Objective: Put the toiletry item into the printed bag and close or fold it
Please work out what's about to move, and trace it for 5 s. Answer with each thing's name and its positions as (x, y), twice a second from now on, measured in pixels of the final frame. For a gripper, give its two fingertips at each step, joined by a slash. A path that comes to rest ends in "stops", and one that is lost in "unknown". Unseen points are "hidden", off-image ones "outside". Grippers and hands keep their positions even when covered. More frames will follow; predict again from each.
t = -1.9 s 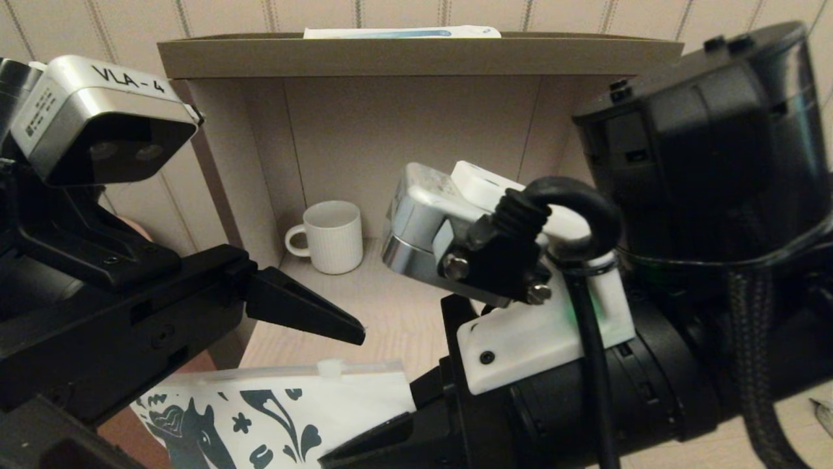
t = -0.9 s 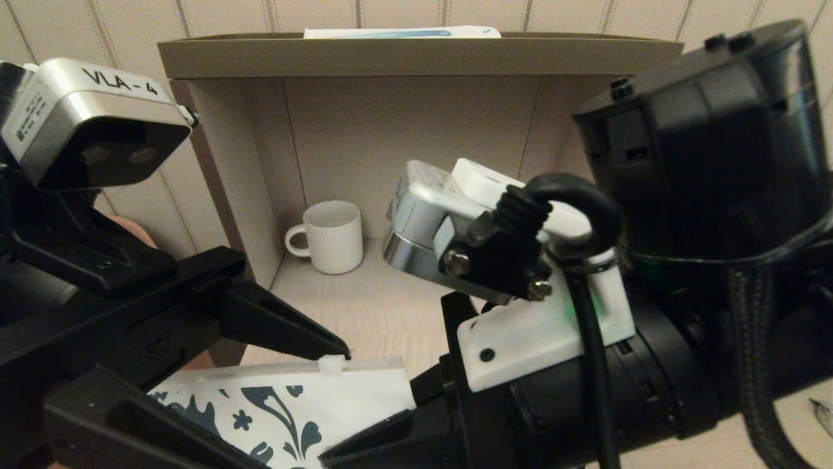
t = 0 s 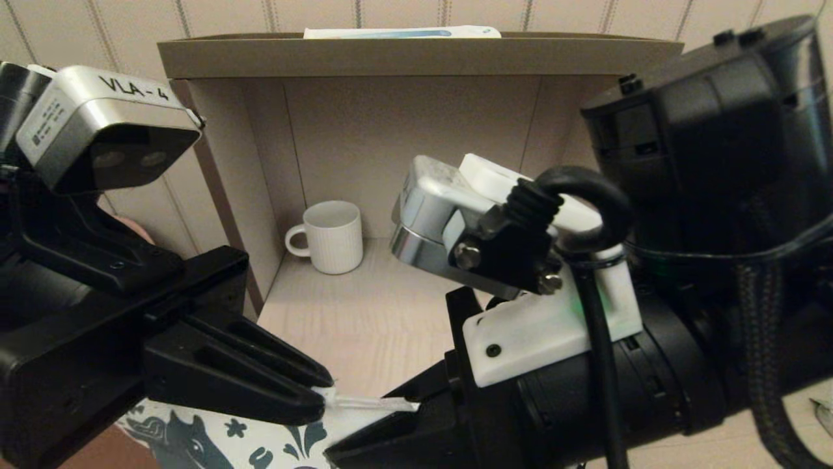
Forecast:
white printed zip bag: (271, 440) (316, 427) (337, 421) (374, 414) (395, 412) (451, 402) (522, 389) (556, 364) (590, 339) (581, 367) (536, 419)
small white zipper slider: (324, 396) (344, 380) (348, 373) (350, 366) (352, 362) (356, 361) (359, 359) (360, 357) (360, 355) (349, 336) (308, 279)
robot's left gripper: (334, 397)/(330, 404) (344, 375)/(342, 381) (346, 363)/(344, 368) (351, 363)/(349, 368) (352, 360)/(350, 365) (354, 360)/(352, 364) (357, 360)/(356, 364) (358, 358)/(357, 362) (361, 358)/(360, 362) (353, 341)/(352, 344) (311, 284)/(310, 286)
robot's right gripper: (330, 458)/(332, 451) (348, 457)/(349, 448) (359, 462)/(360, 453) (389, 450)/(389, 440) (405, 457)/(405, 447) (452, 423)/(451, 413) (525, 370)/(522, 360) (592, 323)/(587, 314) (639, 317)/(633, 308) (610, 366)/(606, 357) (578, 449)/(575, 439)

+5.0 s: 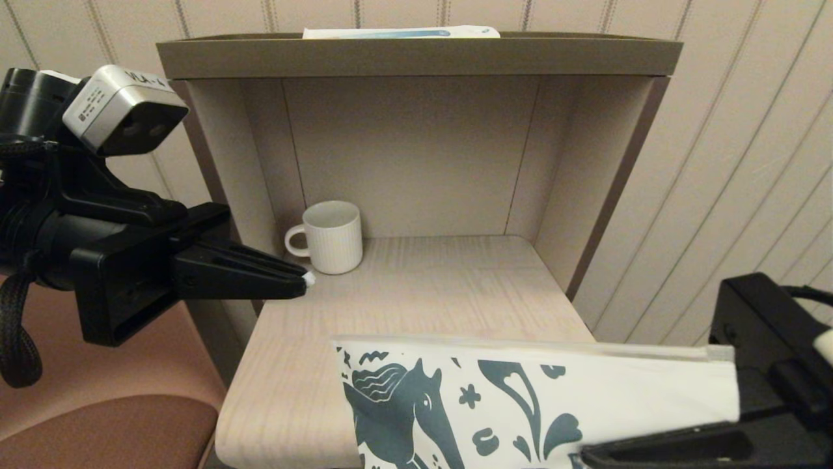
white printed zip bag: (536, 419) (520, 380) (487, 322) (461, 289) (455, 301) (456, 300) (456, 291) (454, 295) (458, 316) (456, 330) (451, 341)
small white zipper slider: (308, 279) (321, 275) (341, 278) (360, 289) (371, 304) (373, 308) (374, 312) (378, 363) hidden hidden hidden
robot's left gripper: (311, 284)/(310, 286) (324, 276)/(323, 278) (343, 277)/(343, 278) (358, 291)/(358, 292) (365, 305)/(365, 306) (367, 310)/(367, 311) (368, 313)/(368, 314) (368, 311)/(367, 317) (368, 306)/(365, 324) (364, 307)/(366, 329) (345, 300)/(345, 325)
robot's right gripper: (578, 449)/(575, 439) (534, 359)/(533, 353) (485, 287)/(486, 284) (481, 290)/(482, 287) (481, 311)/(482, 309) (487, 306)/(488, 304) (488, 297)/(489, 295) (483, 293)/(490, 282) (478, 304)/(499, 270) (480, 309)/(506, 266) (500, 312)/(529, 260)

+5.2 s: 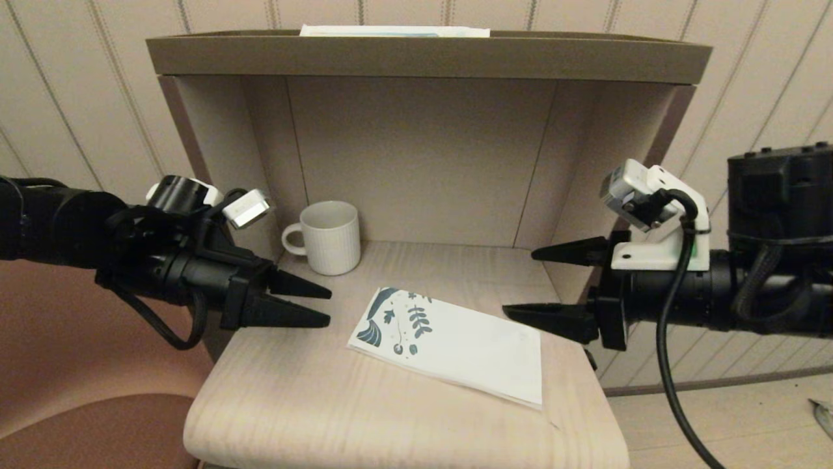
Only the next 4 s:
robot's left gripper: (336, 297)/(333, 327) (332, 361)/(287, 468) outside outside outside outside outside stops
robot's right gripper: (506, 312)/(535, 257) (515, 318)/(544, 259) (573, 310)/(588, 265) (744, 270)/(745, 268) outside outside outside outside outside

